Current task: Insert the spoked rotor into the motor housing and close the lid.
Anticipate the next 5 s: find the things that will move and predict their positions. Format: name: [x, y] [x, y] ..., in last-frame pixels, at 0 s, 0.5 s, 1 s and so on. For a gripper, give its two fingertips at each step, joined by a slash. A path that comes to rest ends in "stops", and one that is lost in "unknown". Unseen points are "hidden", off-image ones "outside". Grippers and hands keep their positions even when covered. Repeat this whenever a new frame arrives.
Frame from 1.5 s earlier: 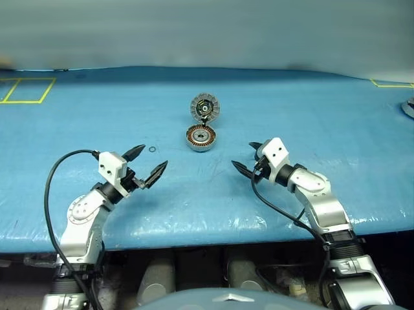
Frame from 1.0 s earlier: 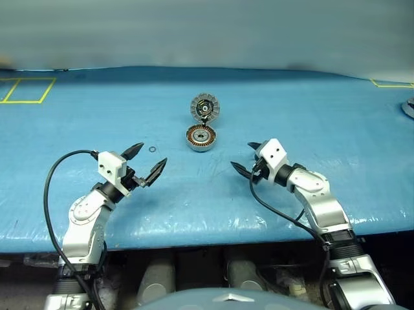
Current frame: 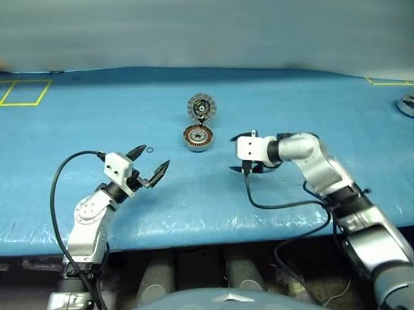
motor housing with copper coils: [198, 138] [197, 137] [196, 137] [195, 137] [198, 149] [202, 161] [199, 173] [195, 185] [194, 188] stops
round metal motor lid: [202, 108] [201, 108] [200, 107] [199, 107] [204, 119] [210, 131] [208, 142] [202, 151] [197, 152] stops
left gripper: [147, 145]/[170, 160] [145, 151]/[169, 165] [143, 157]/[167, 170] [142, 162]/[166, 174] [144, 160]/[168, 173] [146, 159]/[169, 171] [148, 159]/[171, 172] [148, 159]/[171, 173] [146, 160]/[168, 174] [144, 152]/[165, 167] [135, 149]/[156, 158]
right gripper: [230, 140]/[229, 167] [217, 137]/[218, 160] [205, 134]/[206, 153] [195, 132]/[197, 147] [198, 146]/[202, 159] [201, 159]/[207, 171] [199, 172]/[206, 183] [199, 181]/[205, 196] [205, 176]/[209, 201] [215, 155]/[212, 187] [246, 152]/[233, 179]

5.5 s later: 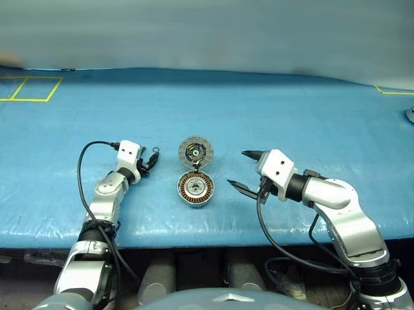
small dark ring washer: [156, 149] [158, 149] [157, 149] [158, 149] [160, 148] [161, 148] [161, 148] [158, 150] [156, 160] [179, 169] [192, 177]
left gripper: [146, 147]/[159, 152] [151, 150]/[155, 150] [150, 154]/[153, 154] [149, 152]/[159, 153] [148, 151]/[164, 153] [149, 149]/[168, 151] [155, 146]/[172, 147] [155, 149]/[164, 150] [154, 157]/[160, 160] [178, 166]/[181, 172] [192, 172]/[193, 182]
right gripper: [241, 152]/[226, 180] [235, 157]/[222, 185] [236, 158]/[224, 186] [236, 158]/[224, 186] [235, 159]/[224, 187] [235, 158]/[224, 187] [234, 158]/[223, 186] [239, 157]/[226, 184] [251, 166]/[235, 188] [237, 176]/[223, 200] [232, 176]/[219, 201]

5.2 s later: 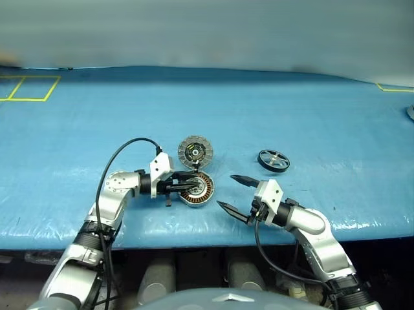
left gripper: [197, 175]/[197, 185] [201, 178]/[201, 187] [200, 169]/[203, 187] [184, 166]/[193, 185] [177, 169]/[187, 186] [173, 173]/[183, 189] [169, 173]/[181, 189] [166, 171]/[178, 186] [166, 169]/[178, 185] [166, 166]/[179, 181] [168, 165]/[180, 180]
right gripper: [230, 176]/[217, 201] [231, 176]/[217, 200] [232, 176]/[218, 200] [230, 171]/[219, 191] [216, 175]/[209, 188] [199, 180]/[197, 186] [191, 181]/[191, 184] [191, 181]/[192, 185] [191, 182]/[192, 185] [192, 183]/[193, 186] [209, 175]/[209, 178]

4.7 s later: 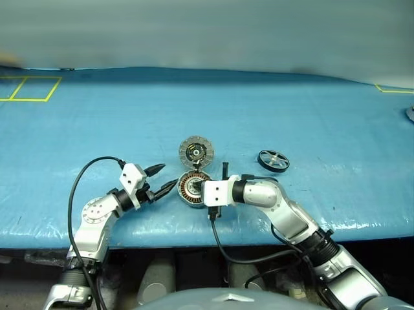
spoked rotor: [274, 161] hidden hidden [274, 161] [272, 162] [269, 162] [264, 162] [259, 165] [246, 169] [215, 174] [204, 175]
left gripper: [166, 165]/[179, 179] [169, 166]/[182, 181] [173, 167]/[184, 183] [172, 168]/[183, 185] [172, 169]/[183, 185] [171, 170]/[183, 186] [171, 170]/[182, 186] [171, 171]/[182, 187] [171, 172]/[182, 188] [171, 177]/[182, 193] [171, 178]/[181, 194]
right gripper: [193, 184]/[194, 187] [223, 167]/[223, 171] [257, 151]/[256, 157] [277, 153]/[274, 163] [276, 155]/[272, 165] [273, 157]/[269, 167] [267, 157]/[264, 169] [262, 160]/[259, 171] [250, 164]/[248, 177] [221, 169]/[221, 183] [209, 169]/[210, 184]

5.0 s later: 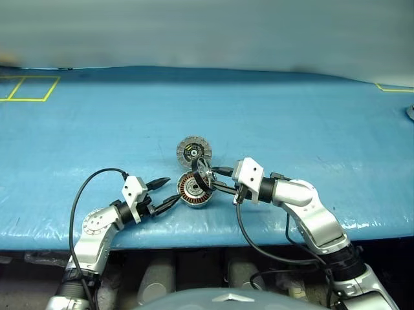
round metal motor lid: [194, 152] [194, 152] [194, 152] [194, 152] [194, 152] [194, 152] [193, 152] [192, 152] [189, 164] [188, 182] [188, 186]
spoked rotor: [204, 175] [202, 179] [200, 181] [195, 185] [195, 187] [195, 187] [195, 187] [194, 187] [193, 187] hidden hidden
left gripper: [171, 178]/[181, 194] [170, 178]/[181, 194] [170, 178]/[181, 194] [170, 178]/[182, 194] [169, 180]/[180, 195] [162, 182]/[174, 197] [162, 183]/[175, 197] [161, 183]/[174, 197] [160, 182]/[173, 196] [154, 181]/[168, 194] [155, 182]/[169, 195]
right gripper: [210, 169]/[210, 184] [207, 172]/[209, 187] [204, 174]/[207, 189] [206, 174]/[202, 196] [202, 161]/[195, 194] [208, 154]/[202, 181] [222, 154]/[222, 156] [204, 140]/[204, 143] [188, 152]/[187, 155] [193, 173]/[192, 176] [201, 157]/[199, 162]

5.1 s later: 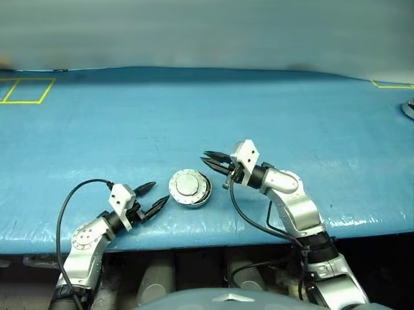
round metal motor lid: [188, 186] [189, 186] [188, 186] [193, 187] [195, 188] [196, 189] [193, 189] [195, 188] stops
left gripper: [156, 182]/[169, 195] [157, 178]/[170, 192] [156, 181]/[169, 194] [156, 181]/[169, 194] [156, 181]/[170, 193] [157, 180]/[171, 193] [158, 181]/[172, 194] [160, 183]/[174, 196] [160, 182]/[174, 195] [163, 177]/[175, 187] [176, 179]/[181, 183]
right gripper: [203, 152]/[200, 158] [193, 158]/[179, 184] [188, 169]/[176, 195] [191, 172]/[180, 192] [193, 173]/[184, 194] [193, 174]/[186, 196] [190, 174]/[183, 196] [191, 173]/[185, 195] stops

